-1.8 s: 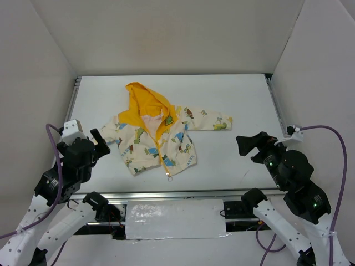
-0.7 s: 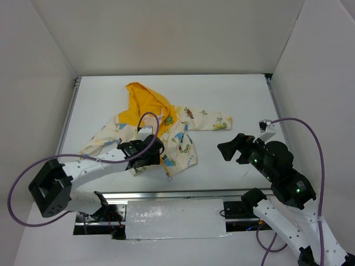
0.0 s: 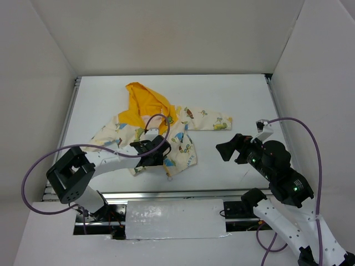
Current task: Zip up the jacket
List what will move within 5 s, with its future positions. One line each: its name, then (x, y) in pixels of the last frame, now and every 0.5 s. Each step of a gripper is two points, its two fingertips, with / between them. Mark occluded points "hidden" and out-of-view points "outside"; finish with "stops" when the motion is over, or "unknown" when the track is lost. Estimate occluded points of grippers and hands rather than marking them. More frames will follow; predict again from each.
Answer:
robot's left gripper: (148, 160)/(158, 160) (153, 159)/(153, 159) (147, 151)/(147, 151) (144, 150)/(144, 150) (144, 152)/(144, 152) (144, 153)/(144, 153) (147, 151)/(147, 151) (150, 146)/(150, 146) stops
robot's right gripper: (217, 145)/(234, 145) (217, 145)/(234, 145) (193, 149)/(207, 148) (169, 172)/(179, 167) (169, 172)/(179, 168) (171, 170)/(171, 170) (169, 154)/(169, 154) (161, 154)/(161, 154) stops

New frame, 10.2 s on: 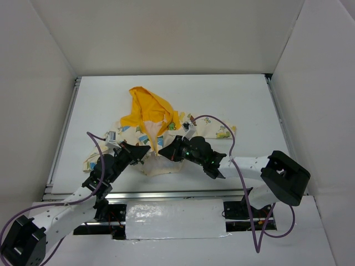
robot's left gripper: (149, 146)/(149, 146) (149, 146)/(149, 146) (149, 146)/(149, 146) (149, 145)/(149, 145) (149, 145)/(149, 145) (150, 146)/(150, 146) (151, 146)/(151, 146) (151, 147)/(151, 147) (154, 151)/(154, 151) (154, 155)/(154, 155) (155, 157)/(155, 157)
robot's right gripper: (160, 151)/(160, 151) (160, 151)/(160, 151) (160, 150)/(160, 150) (160, 150)/(160, 150) (160, 150)/(160, 150) (160, 149)/(160, 149) (160, 148)/(160, 148) (160, 146)/(160, 146) (160, 149)/(160, 149) (159, 153)/(162, 152) (156, 143)/(166, 141)

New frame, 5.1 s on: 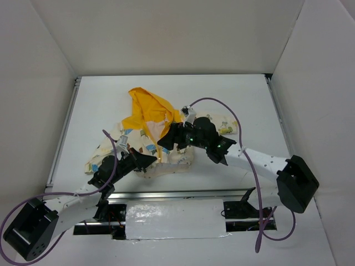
robot's right gripper: (158, 142)/(169, 139) (165, 172)/(174, 171) (158, 168)/(165, 168) (158, 165)/(162, 165) (159, 165)/(160, 165) (159, 164)/(159, 164) (161, 160)/(161, 160) (163, 157)/(163, 157) (166, 155)/(166, 155) (163, 149)/(163, 149) (162, 134)/(162, 134)

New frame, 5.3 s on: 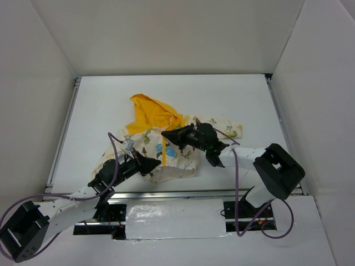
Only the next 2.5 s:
robot's left gripper: (160, 161)/(160, 161) (160, 162)/(160, 162) (160, 171)/(160, 171) (152, 163)/(166, 163) (109, 137)/(126, 126) (72, 145)/(93, 135)
robot's right gripper: (163, 132)/(163, 132) (165, 95)/(165, 95) (199, 69)/(199, 69) (199, 75)/(204, 86) (225, 110)/(240, 113) (248, 141)/(268, 143)

